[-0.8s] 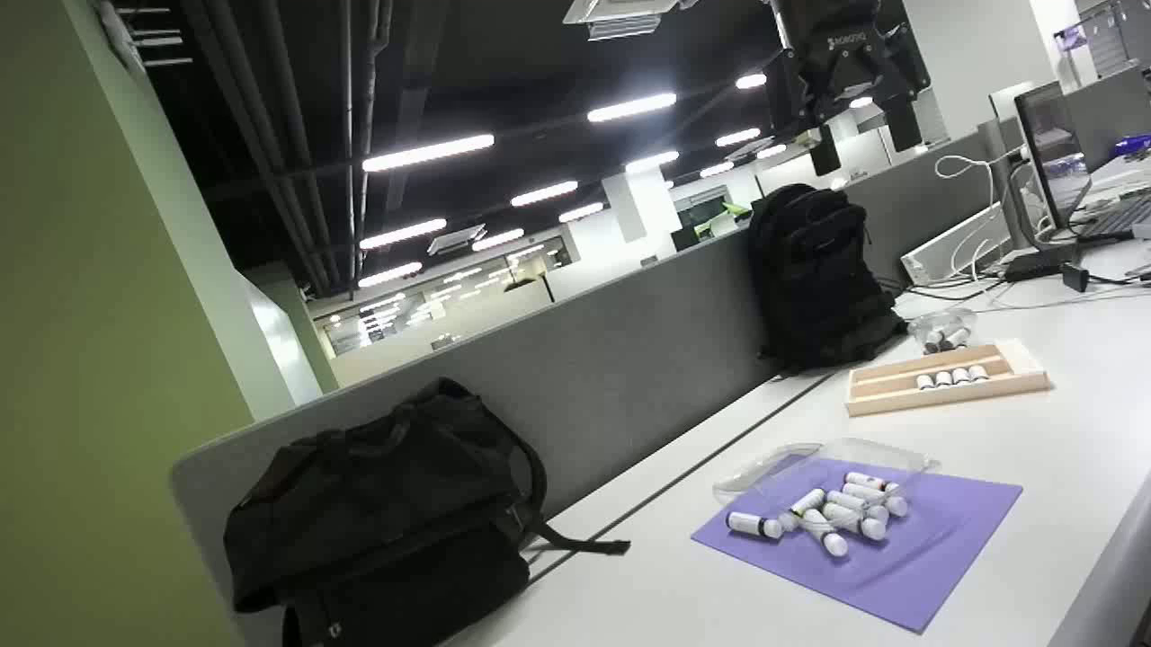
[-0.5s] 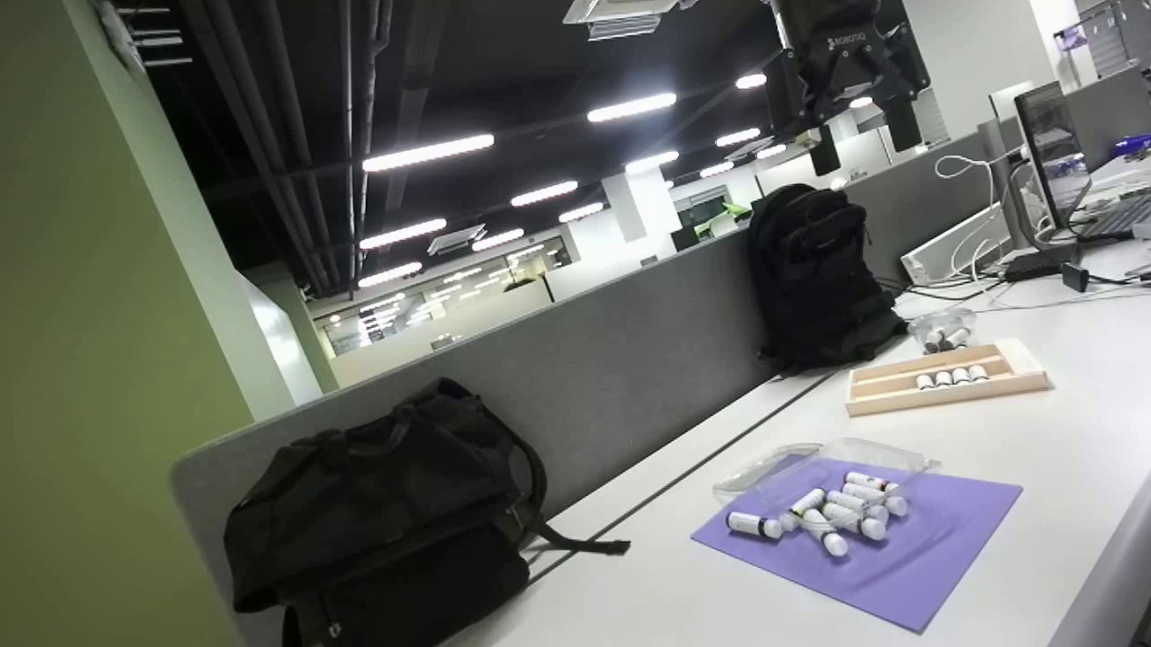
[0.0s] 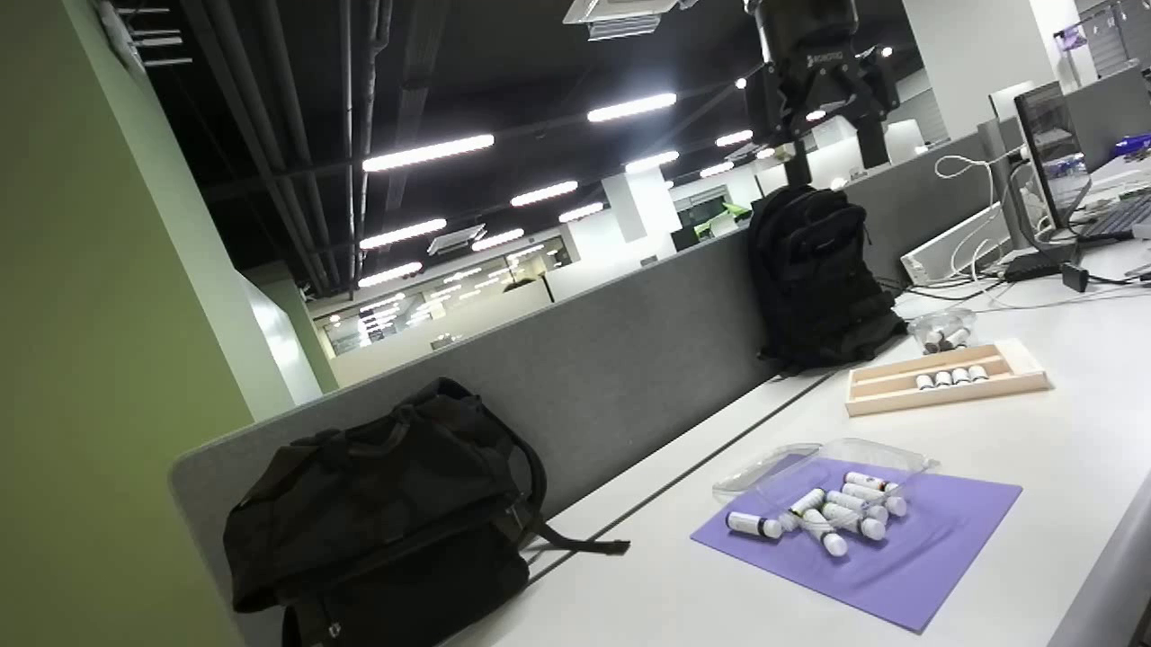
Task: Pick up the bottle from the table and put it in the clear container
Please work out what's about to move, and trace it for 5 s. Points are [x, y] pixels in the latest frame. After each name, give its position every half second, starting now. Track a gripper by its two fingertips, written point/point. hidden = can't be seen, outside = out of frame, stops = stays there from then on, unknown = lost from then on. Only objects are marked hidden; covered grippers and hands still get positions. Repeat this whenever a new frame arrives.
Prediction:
small white bottle with dark band: [754, 525] [754, 525] [754, 525] [754, 525] [754, 525] [754, 525] [754, 525] [754, 525] [754, 525] [753, 523] [746, 494]
gripper: [871, 164]/[803, 181] [787, 315]/[736, 330] [714, 408]/[681, 436] [686, 442]/[653, 474] [683, 440]/[651, 471] [687, 448]/[656, 478] [734, 485]/[704, 520] [734, 486]/[704, 521] [753, 505]/[724, 542] [755, 524]/[738, 544] [737, 505]/[727, 514]

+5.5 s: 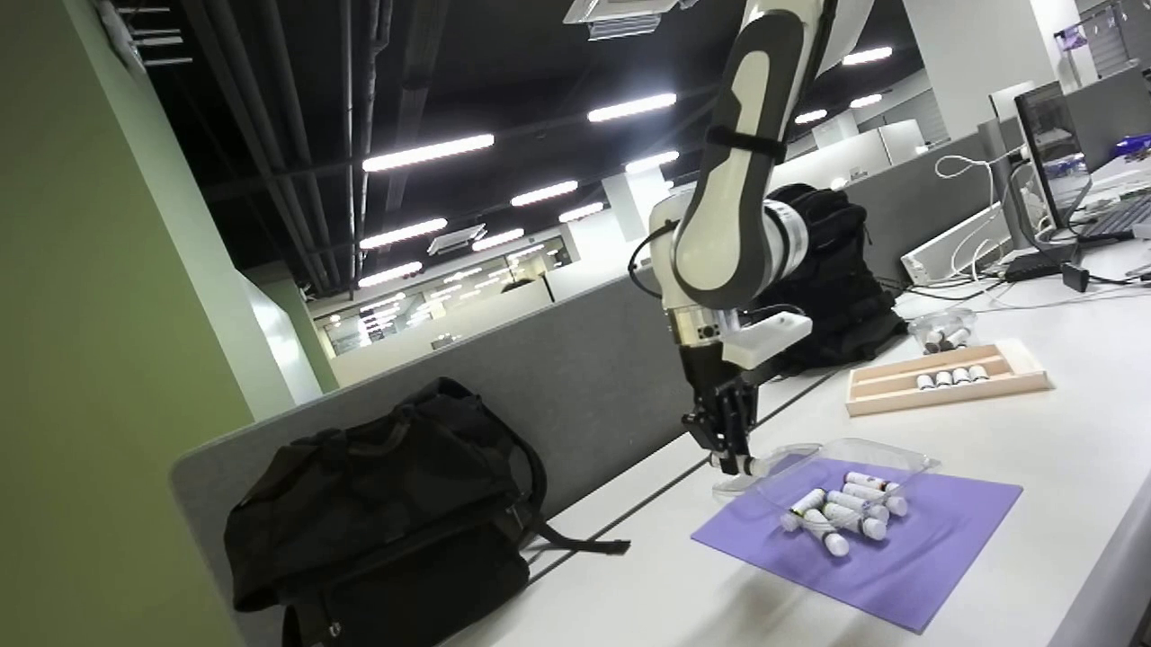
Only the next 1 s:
small white bottle with dark band: [739, 464] [793, 452] [825, 463]
gripper: [742, 462]/[731, 470] [795, 446]/[784, 454] [826, 455]/[814, 463]

